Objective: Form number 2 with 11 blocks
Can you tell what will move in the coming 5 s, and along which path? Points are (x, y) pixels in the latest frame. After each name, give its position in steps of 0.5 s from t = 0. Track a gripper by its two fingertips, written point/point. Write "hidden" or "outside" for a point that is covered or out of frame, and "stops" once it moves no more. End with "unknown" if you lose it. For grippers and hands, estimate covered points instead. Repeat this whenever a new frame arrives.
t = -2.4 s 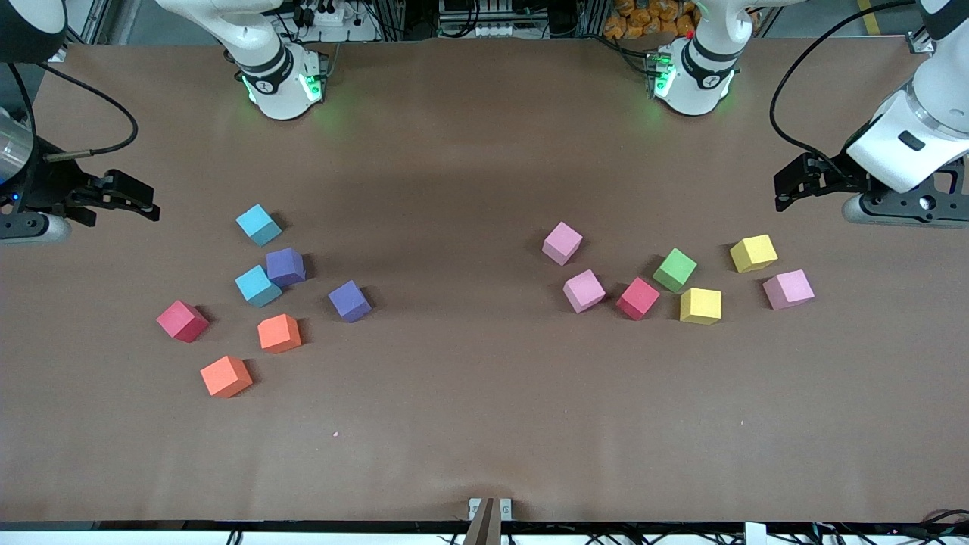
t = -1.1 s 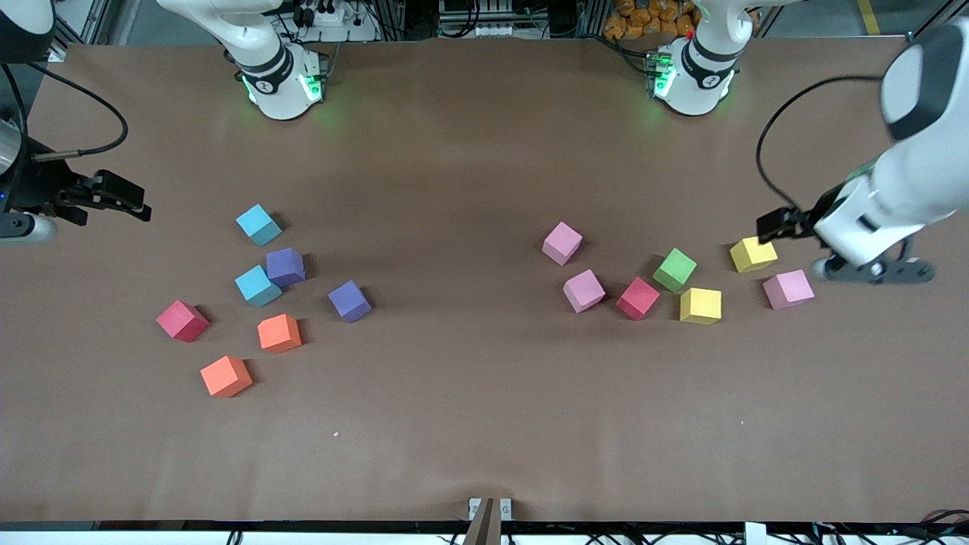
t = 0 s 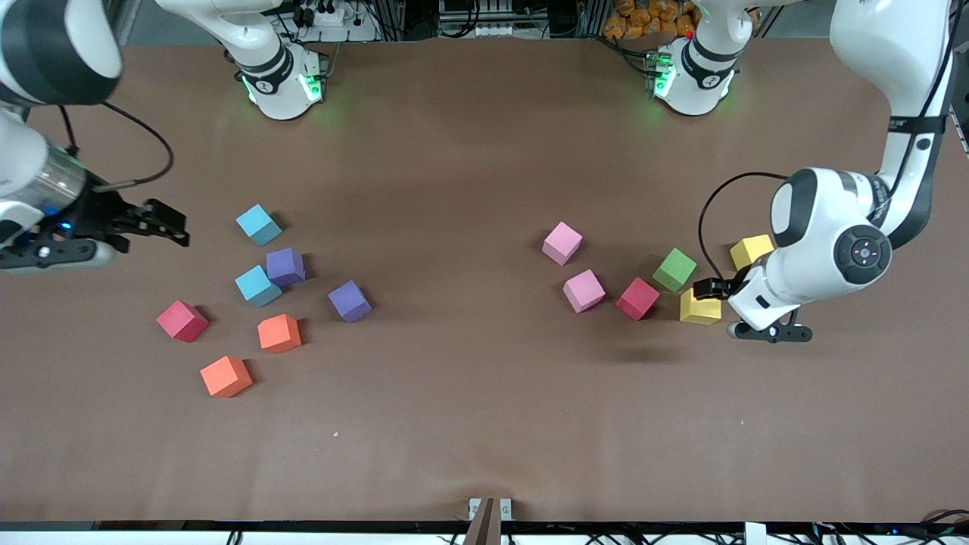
yellow cube: (701, 306) (701, 306) (701, 306) (701, 306) (701, 306) (701, 306) (701, 306) (710, 313) (690, 304) (674, 292) (686, 286)
robot's left gripper: (699, 297)/(743, 299) (691, 311)/(733, 312) (684, 314)/(725, 314) (678, 312)/(718, 312) (677, 311)/(717, 311) (676, 309)/(715, 308) (678, 304)/(713, 304) (697, 313)/(724, 313) (675, 300)/(703, 297) (657, 288)/(685, 283) (668, 282)/(696, 275)
robot's right gripper: (130, 247)/(186, 242) (176, 266)/(228, 258) (221, 289)/(270, 279) (284, 300)/(328, 286) (299, 301)/(342, 286) (314, 308)/(356, 293) (317, 314)/(356, 296) (324, 311)/(361, 293) (329, 308)/(365, 291) (333, 312)/(365, 296) (339, 311)/(361, 301)

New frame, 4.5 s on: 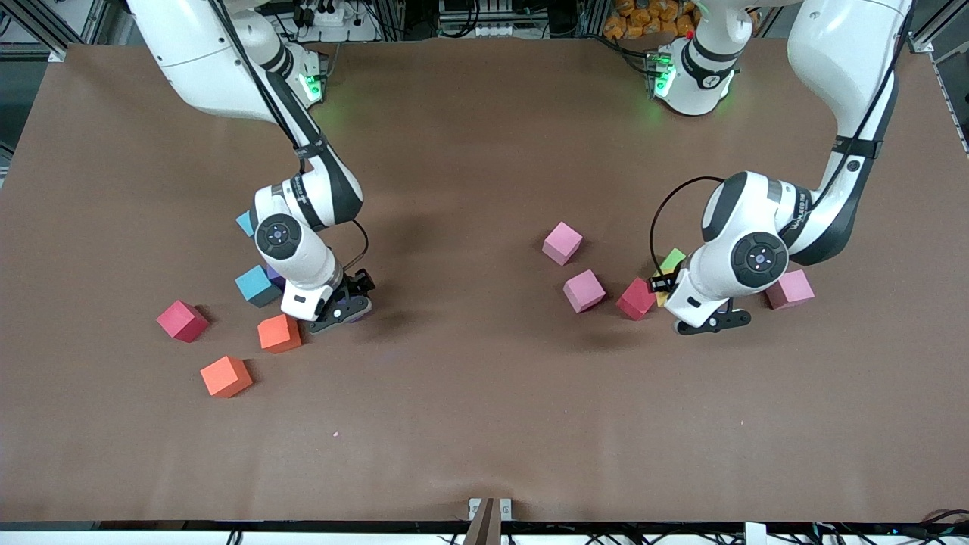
yellow cube: (674, 292) (686, 286) (681, 285) hidden hidden (469, 159) (459, 177) stops
purple cube: (350, 301) (350, 301) (332, 297) (298, 282) (269, 267) (263, 254) (260, 253) (260, 253) (262, 251) (305, 240) (351, 220)
robot's left gripper: (657, 287)/(685, 282) (668, 282)/(696, 275) (648, 276)/(675, 269) (585, 245)/(613, 239) (507, 197)/(533, 192) (454, 156)/(478, 155) (446, 175)/(470, 173) (442, 180)/(470, 180) (441, 192)/(478, 188) (516, 254)/(554, 236) (614, 295)/(644, 266)
robot's right gripper: (333, 312)/(365, 296) (339, 312)/(361, 301) (325, 306)/(348, 295) (296, 291)/(321, 281) (260, 272)/(286, 263) (251, 257)/(277, 247) (246, 256)/(272, 243) (247, 255)/(272, 242) (248, 256)/(272, 241) (292, 247)/(311, 228) (343, 229)/(354, 206)

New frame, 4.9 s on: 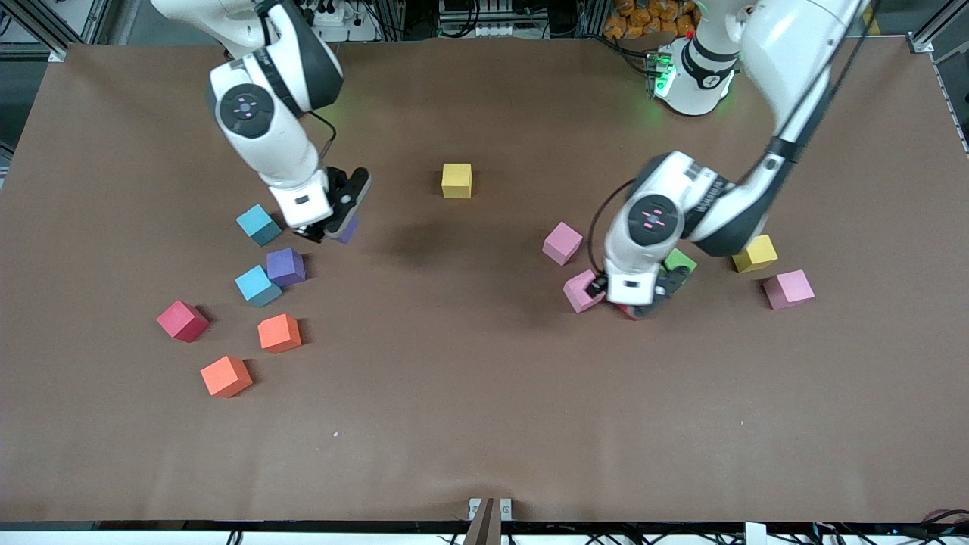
purple cube: (341, 226) (389, 198) (420, 184) (422, 180) stops
red cube: (637, 298) (637, 298) (637, 298) (637, 298) (637, 298) (637, 298) (642, 297) (644, 292) (636, 288) (630, 285) (624, 282)
robot's left gripper: (599, 290)/(631, 263) (637, 310)/(661, 278) (633, 310)/(655, 279) (624, 309)/(646, 279) (623, 314)/(646, 284) (627, 316)/(647, 289) (632, 311)/(647, 292) (638, 305)/(650, 283) (632, 302)/(638, 278) (628, 300)/(633, 275) (621, 297)/(626, 271)
robot's right gripper: (331, 235)/(344, 212) (384, 211)/(389, 189) (412, 196)/(414, 175) (415, 191)/(416, 170) (425, 186)/(426, 165) (428, 188)/(428, 168) (428, 190)/(429, 170) (428, 190)/(429, 170) (428, 191)/(429, 170) (429, 192)/(431, 170) (426, 198)/(429, 165)

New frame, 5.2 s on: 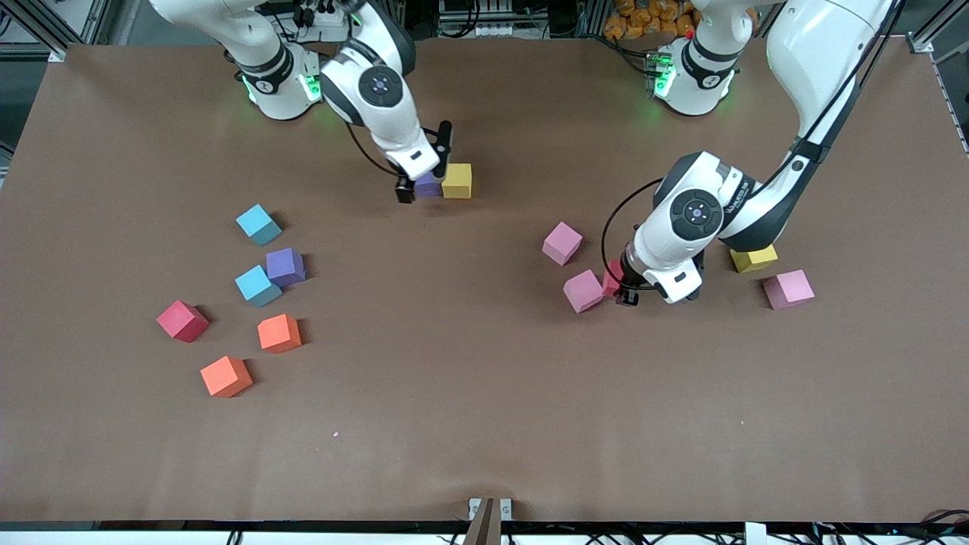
red cube: (621, 280) (599, 265) (557, 229) (535, 214) (513, 198) (497, 189) (491, 187) stops
robot's left gripper: (618, 295)/(622, 270) (598, 281)/(600, 255) (555, 242)/(555, 216) (508, 198)/(508, 174) (503, 203)/(504, 181) (492, 198)/(495, 176) (489, 200)/(491, 179) (486, 200)/(488, 178) (483, 197)/(486, 176) (482, 198)/(485, 171) (492, 207)/(494, 173)
robot's right gripper: (411, 198)/(416, 163) (350, 213)/(364, 177) (279, 266)/(301, 230) (257, 341)/(270, 300) (274, 350)/(279, 310) (269, 351)/(271, 312) (275, 353)/(277, 315) (277, 352)/(279, 328) (274, 352)/(276, 329) (269, 344)/(271, 320) (263, 338)/(265, 313)

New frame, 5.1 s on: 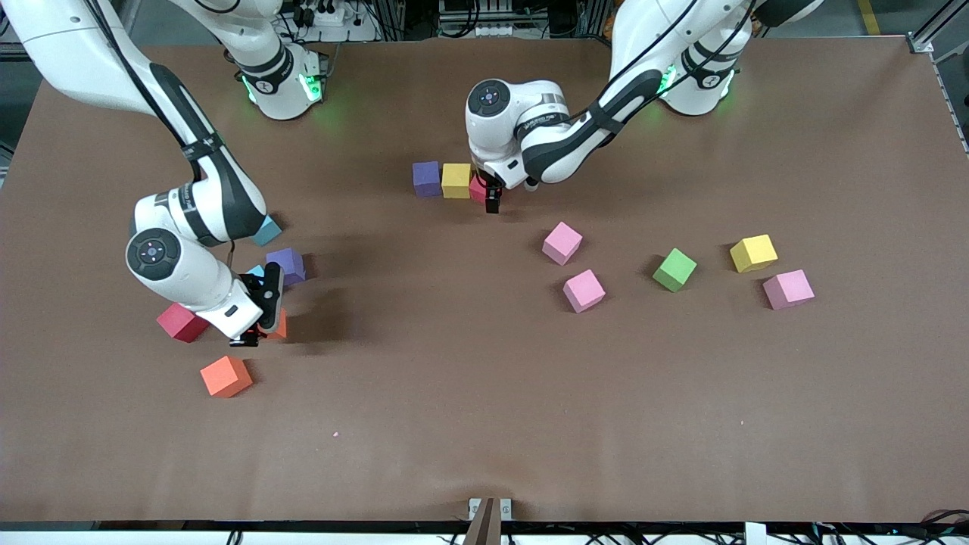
orange cube: (268, 321) (276, 318) (294, 311) (318, 302) (370, 280) (425, 254) (447, 240) (460, 231) (469, 223) (474, 218) (478, 214)
pink cube: (562, 242) (562, 242) (562, 242) (562, 242) (562, 242) (562, 242) (562, 246) (569, 262) (580, 282) (589, 294) (597, 299)
pink cube: (584, 291) (584, 291) (584, 291) (584, 291) (584, 291) (584, 291) (584, 291) (587, 297) (592, 306) (595, 312) (599, 316)
robot's left gripper: (494, 208)/(496, 174) (511, 217)/(512, 181) (533, 233)/(538, 196) (551, 251)/(566, 216) (553, 250)/(572, 218) (559, 259)/(577, 226) (561, 261)/(575, 237) (568, 279)/(578, 257) (585, 306)/(595, 282) (589, 309)/(601, 287) (598, 316)/(611, 296)
robot's right gripper: (262, 337)/(264, 311) (267, 333)/(271, 308) (271, 326)/(276, 301) (309, 315)/(315, 289) (361, 292)/(371, 270) (409, 256)/(426, 240) (435, 238)/(458, 233) (449, 226)/(470, 226) (459, 218)/(481, 218) (465, 215)/(486, 215) (467, 212)/(488, 212)

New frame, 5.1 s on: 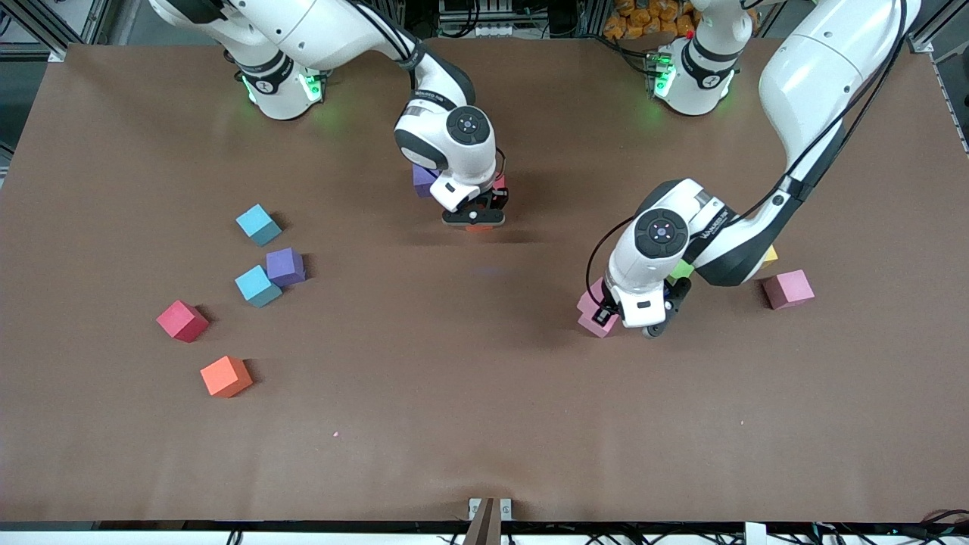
pink cube: (598, 300) (598, 301) (598, 301) (598, 301) (598, 301) (597, 302) (594, 303) (559, 299) (533, 295) hidden hidden
robot's left gripper: (601, 318)/(614, 298) (602, 320)/(615, 300) (602, 320)/(615, 300) (602, 320)/(615, 300) (602, 320)/(615, 300) (602, 320)/(615, 300) (598, 322)/(611, 303) (556, 311)/(574, 294) (511, 300)/(534, 295) (478, 278)/(502, 278) (467, 259)/(490, 260)
robot's right gripper: (467, 212)/(488, 212) (467, 212)/(488, 212) (468, 211)/(489, 211) (469, 210)/(490, 210) (471, 208)/(492, 207) (464, 208)/(500, 207) (447, 220)/(488, 221) (343, 269)/(389, 263) (237, 315)/(286, 300) (207, 363)/(251, 337) (194, 388)/(231, 355)

